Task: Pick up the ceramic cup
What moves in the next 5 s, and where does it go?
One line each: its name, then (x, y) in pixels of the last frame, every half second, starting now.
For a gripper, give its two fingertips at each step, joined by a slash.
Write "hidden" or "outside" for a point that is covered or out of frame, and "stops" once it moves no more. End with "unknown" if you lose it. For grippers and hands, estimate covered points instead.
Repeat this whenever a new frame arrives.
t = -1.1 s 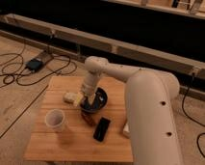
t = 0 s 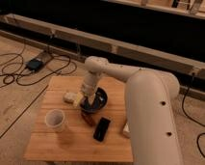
translucent white cup: (56, 120) (56, 120) (56, 120) (56, 120) (56, 120) (56, 120) (56, 120) (56, 120) (56, 120) (56, 119) (56, 113)
robot's right gripper: (76, 109)/(89, 105) (76, 109)/(89, 105) (76, 109)/(89, 105) (76, 109)/(89, 104) (71, 106)/(85, 97) (59, 113)/(74, 100) (53, 124)/(67, 108) (52, 127)/(65, 110) (53, 124)/(64, 109) (58, 118)/(61, 114) (61, 109)/(61, 108)

